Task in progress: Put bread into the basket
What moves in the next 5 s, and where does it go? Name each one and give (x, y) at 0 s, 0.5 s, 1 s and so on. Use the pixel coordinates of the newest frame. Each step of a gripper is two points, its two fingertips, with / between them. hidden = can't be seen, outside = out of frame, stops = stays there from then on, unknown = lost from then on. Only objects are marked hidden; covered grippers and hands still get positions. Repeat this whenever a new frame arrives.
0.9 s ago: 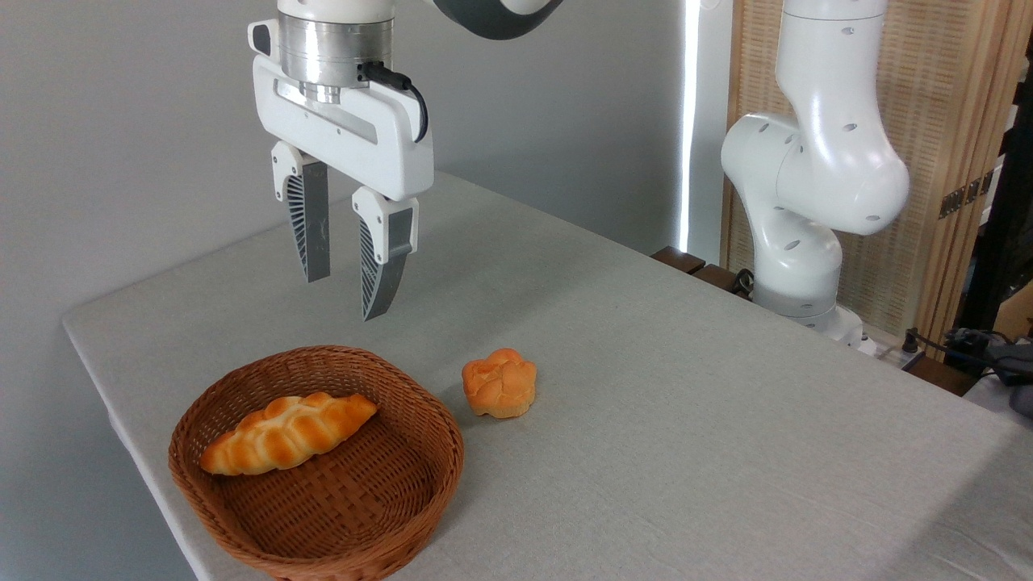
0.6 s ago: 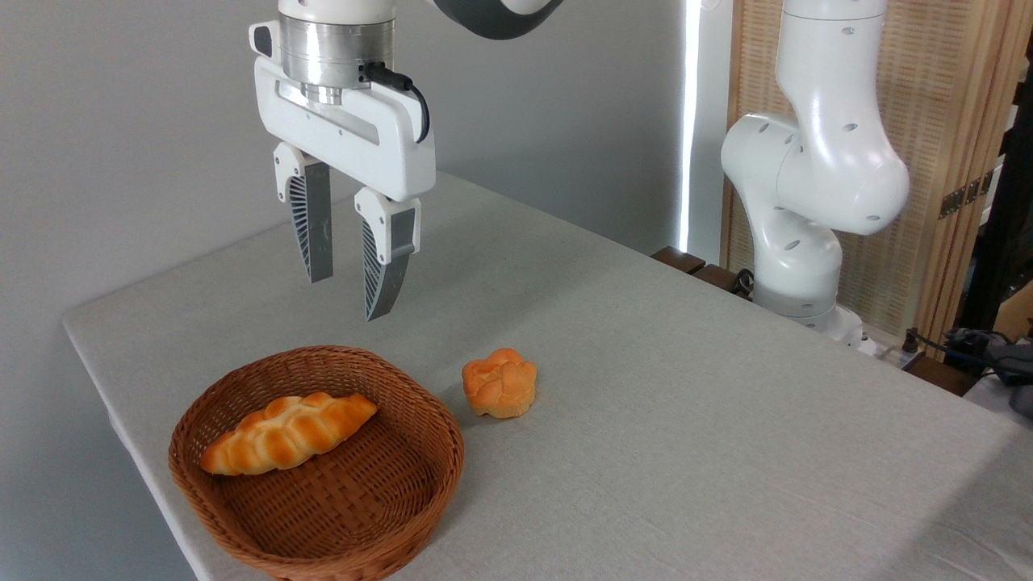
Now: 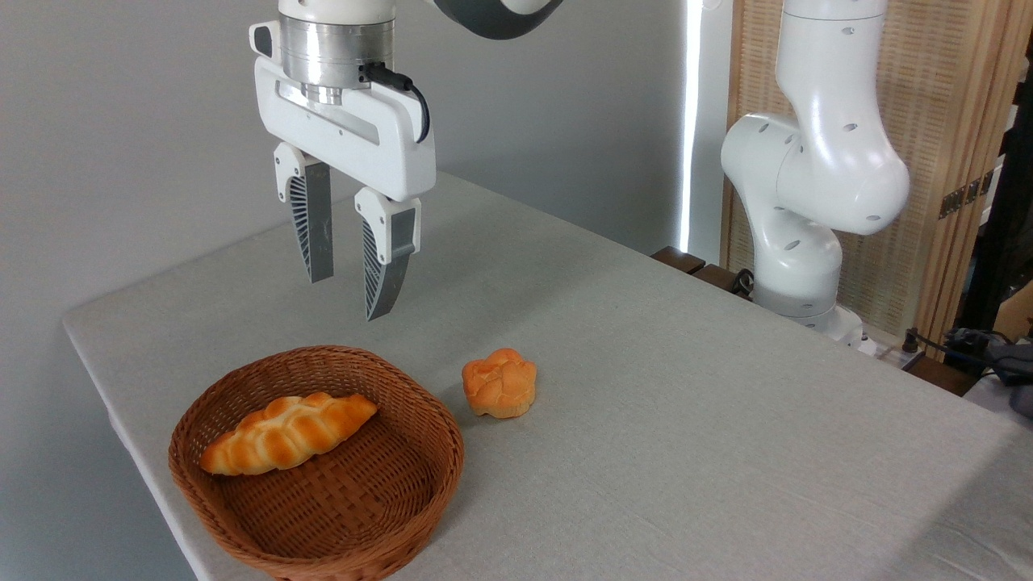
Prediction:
white gripper with gray fingers: (316, 281)/(373, 320) (338, 277)/(392, 313) (374, 259)/(423, 292) (429, 290)/(477, 321) (454, 326)/(502, 356) (468, 354)/(516, 382) (476, 367)/(522, 393) (480, 373)/(522, 398) (484, 377)/(522, 401) (487, 379)/(520, 400) (474, 361)/(504, 382)

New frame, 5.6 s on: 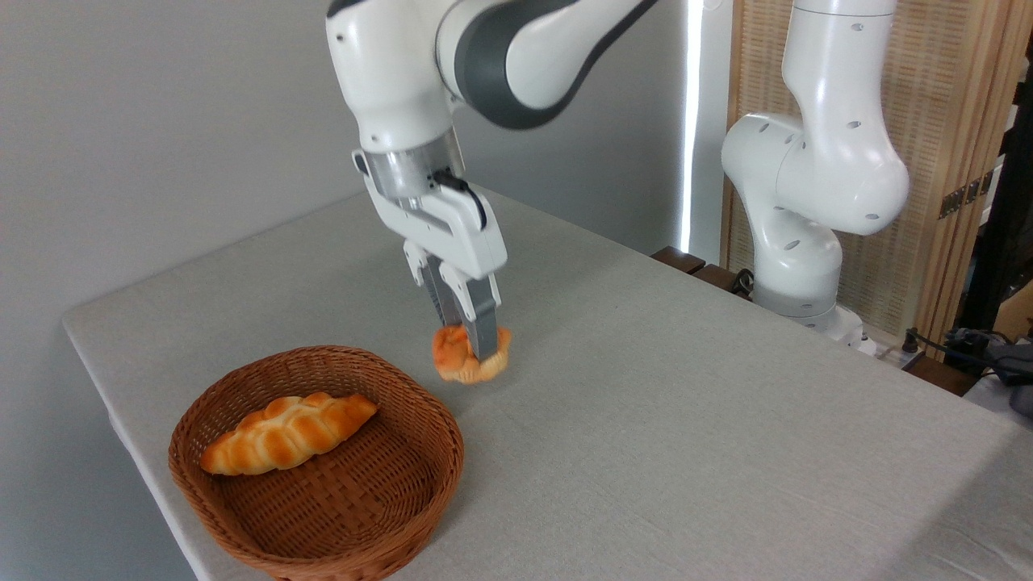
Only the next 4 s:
round orange bread bun: (471, 352) (408, 303) (341, 342) (331, 374) (321, 399) (315, 395) (320, 475) (329, 471) (334, 470)
white gripper with gray fingers: (457, 339)/(486, 360) (395, 295)/(424, 315) (328, 334)/(357, 357) (315, 365)/(349, 393) (304, 388)/(341, 422) (297, 381)/(336, 418) (289, 361)/(340, 405) (301, 321)/(355, 364) (320, 282)/(374, 321)

